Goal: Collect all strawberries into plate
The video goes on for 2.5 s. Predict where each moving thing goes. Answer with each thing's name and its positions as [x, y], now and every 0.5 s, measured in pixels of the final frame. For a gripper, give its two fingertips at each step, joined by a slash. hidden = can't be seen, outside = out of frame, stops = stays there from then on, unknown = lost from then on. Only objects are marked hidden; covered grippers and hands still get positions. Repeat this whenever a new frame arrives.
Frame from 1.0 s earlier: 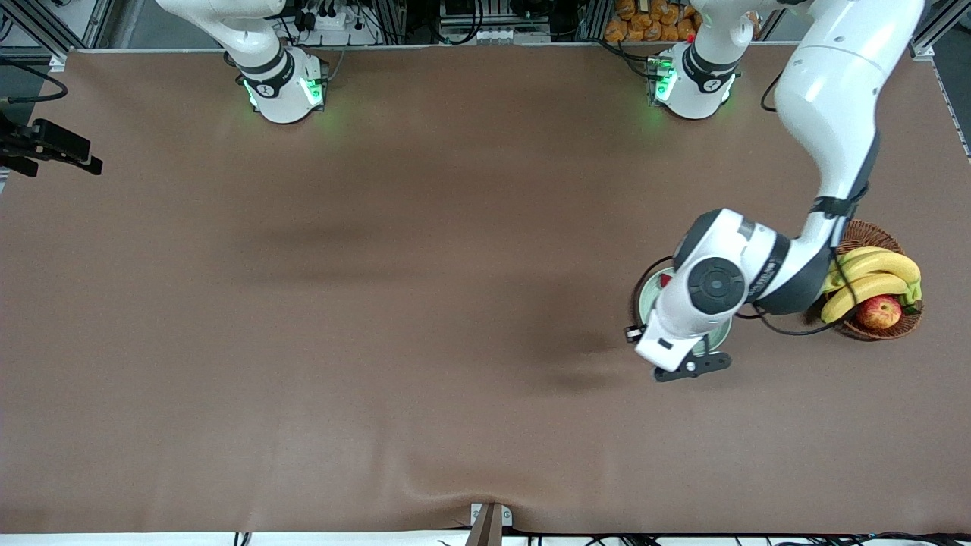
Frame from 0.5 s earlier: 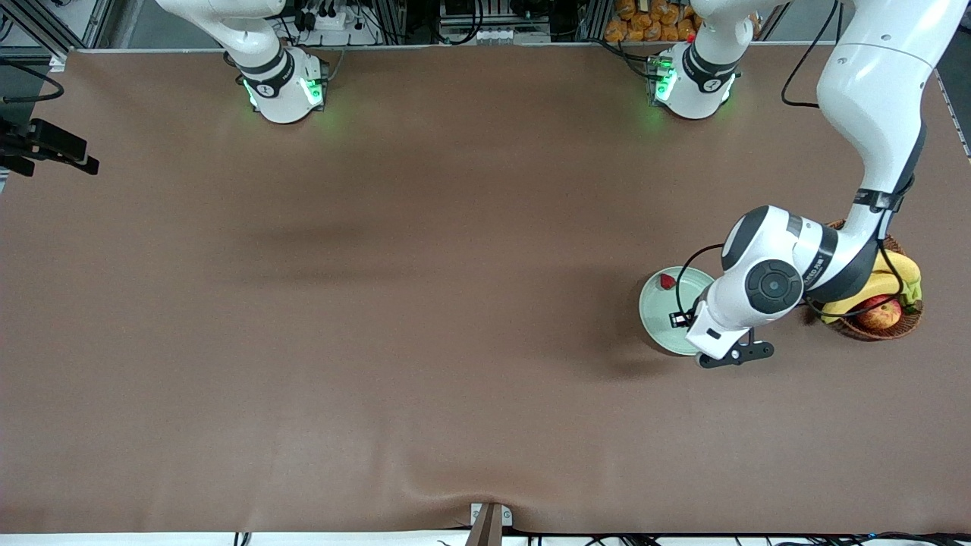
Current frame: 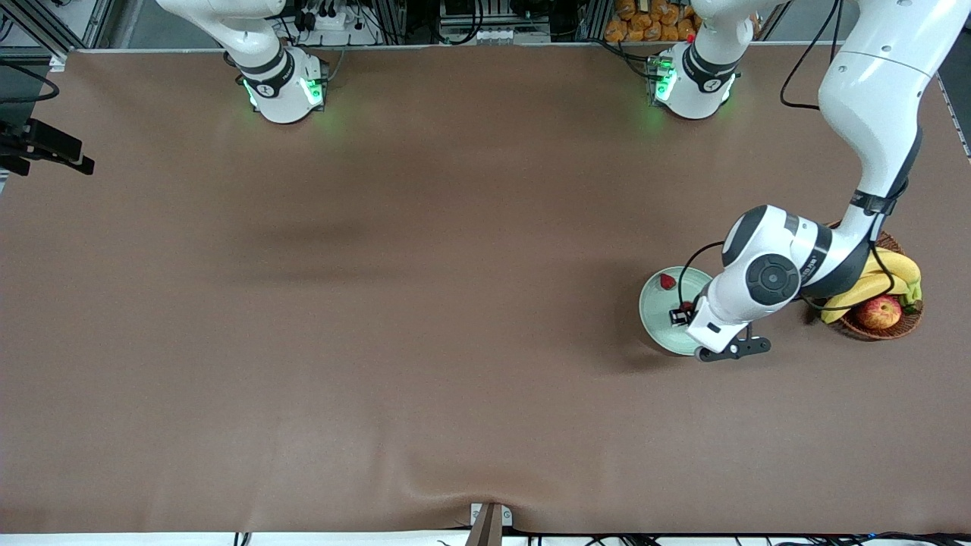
robot's left gripper: [681, 323]/[707, 319] [711, 342]/[759, 333] [762, 297]/[818, 282] [784, 265]/[845, 261] [827, 215]/[894, 213] [827, 173]/[890, 170]

